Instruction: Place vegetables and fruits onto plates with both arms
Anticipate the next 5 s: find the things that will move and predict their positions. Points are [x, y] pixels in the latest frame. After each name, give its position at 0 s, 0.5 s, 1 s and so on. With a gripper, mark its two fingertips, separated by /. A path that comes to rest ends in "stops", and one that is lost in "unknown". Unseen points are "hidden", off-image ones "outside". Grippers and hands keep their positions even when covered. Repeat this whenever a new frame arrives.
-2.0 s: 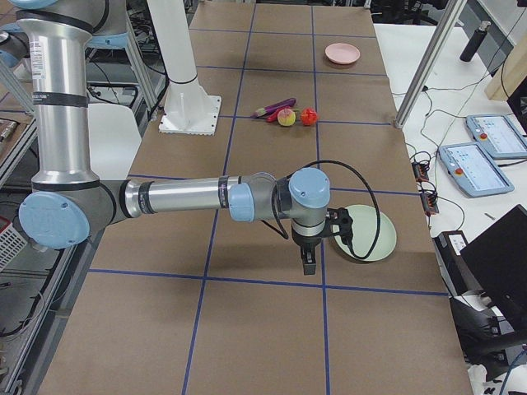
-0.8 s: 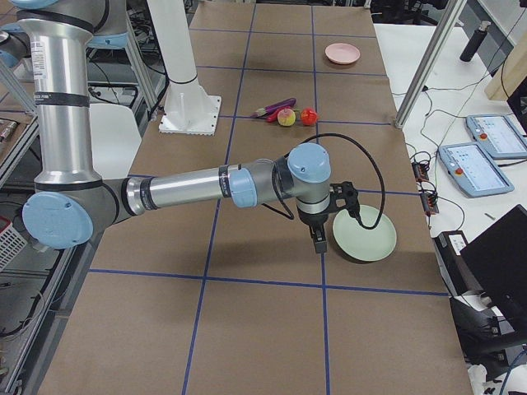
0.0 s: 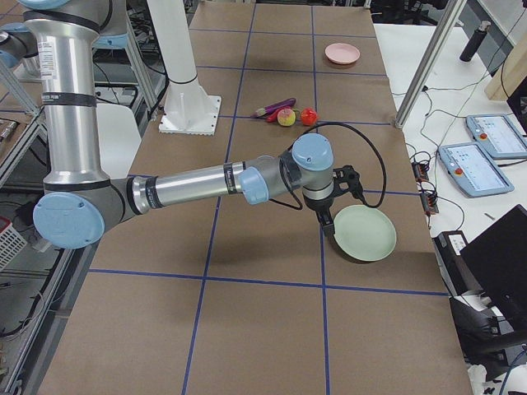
red pomegranate: [308, 117] [308, 117] [308, 117] [308, 117] [309, 117] [311, 117] [313, 118] [331, 145] [351, 175] [367, 201] [363, 212]
robot's right gripper: [318, 205]/[328, 230] [329, 164]/[337, 186] [325, 127]/[329, 145] [321, 109]/[323, 124] [314, 104]/[316, 116] [308, 111]/[311, 122] [310, 114]/[313, 124] [337, 110]/[341, 122] [364, 149]/[374, 165] [363, 201]/[374, 219] [361, 219]/[372, 239]

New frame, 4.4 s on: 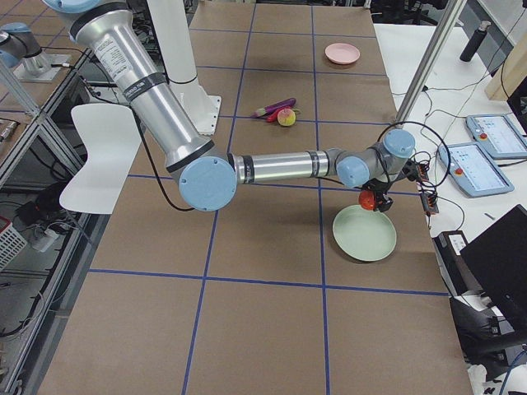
red pomegranate: [368, 199] [364, 210] [360, 222] [359, 229] [363, 227] stops
robot's right gripper: [364, 191]/[375, 209] [361, 219]/[372, 238] [367, 203]/[377, 225] [364, 162]/[369, 182] [336, 120]/[336, 136] [308, 105]/[306, 117] [291, 110]/[289, 120] [287, 109]/[285, 119] [289, 105]/[287, 115] [290, 108]/[287, 118] [289, 113]/[287, 123]

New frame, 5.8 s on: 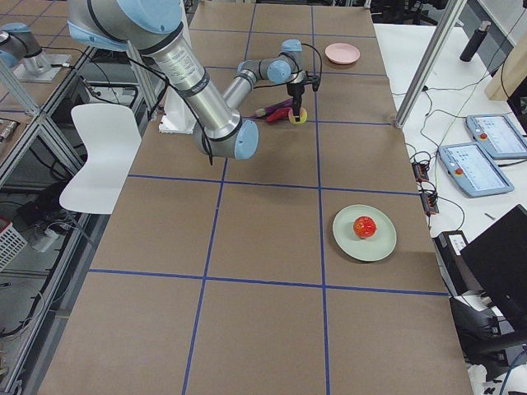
red pomegranate: [365, 227] [365, 227] [365, 227] [367, 229] [373, 235] [379, 242] stops
yellow-pink peach: [298, 116] [327, 133] [346, 176] [360, 208] [360, 212] [361, 217] stops
robot's left gripper: outside outside/[325, 1] [328, 3]/[325, 8] [328, 5]/[325, 11] [328, 6]/[326, 12] [324, 22]/[325, 28] [316, 50]/[320, 57] [294, 74]/[302, 85] [278, 86]/[285, 97] [277, 91]/[284, 102] [278, 95]/[285, 106]
robot's right gripper: [299, 112]/[298, 121] [331, 125]/[333, 136] [352, 170]/[359, 184] [360, 205]/[369, 221] [361, 210]/[370, 228] [364, 203]/[373, 222] stops

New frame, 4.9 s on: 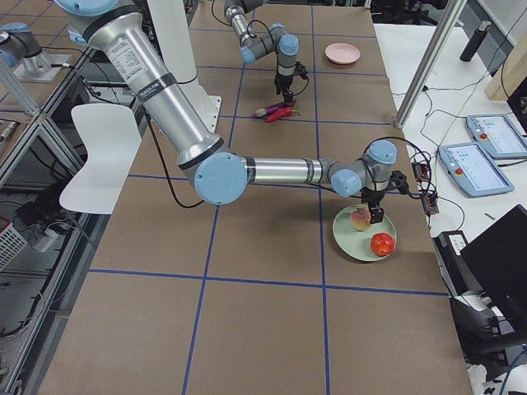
purple eggplant: [276, 107] [274, 106] [273, 106] [285, 93] [306, 73] [323, 58] [331, 55] [338, 52] stops
robot's left gripper: [278, 94]/[285, 106] [277, 97]/[284, 107] [278, 101]/[282, 107] [282, 100]/[284, 104] [303, 79]/[305, 84] [335, 48]/[336, 53] [348, 39]/[348, 44] [346, 43]/[346, 47] [349, 37]/[350, 47] [340, 53]/[342, 62] [311, 80]/[316, 89]
robot's right gripper: [364, 203]/[373, 222] [364, 203]/[372, 222] [364, 204]/[372, 222] [364, 203]/[372, 222] [364, 201]/[372, 220] [364, 196]/[373, 214] [361, 174]/[369, 192] [355, 168]/[362, 187] [353, 169]/[360, 188] [352, 172]/[359, 192] [351, 174]/[359, 194]

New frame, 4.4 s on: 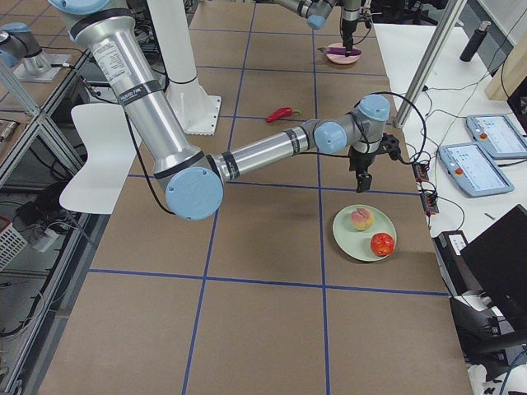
red chili pepper: [281, 114] [281, 114] [281, 114] [285, 110] [291, 105] [298, 99] [324, 71] [335, 61] [345, 54] stops
robot's left gripper: [343, 48]/[345, 57] [317, 76]/[321, 85] [291, 96]/[298, 106] [274, 106]/[279, 117] [274, 112]/[276, 117] [289, 101]/[291, 105] [319, 69]/[319, 73] [338, 50]/[339, 54] [343, 48]/[343, 52] [342, 40]/[342, 49] [338, 29]/[338, 38]

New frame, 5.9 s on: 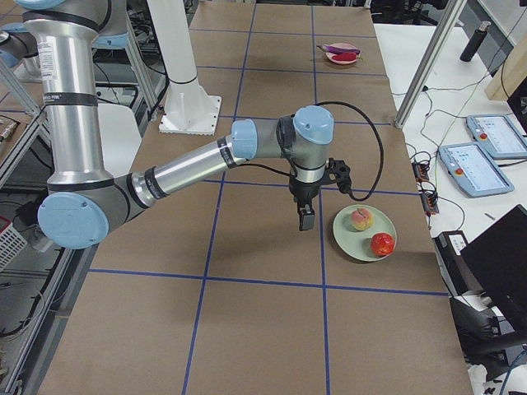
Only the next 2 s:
robot's right gripper: [298, 203]/[304, 229] [286, 215]/[291, 241] [282, 217]/[287, 243] [279, 219]/[283, 245] [278, 220]/[283, 246]

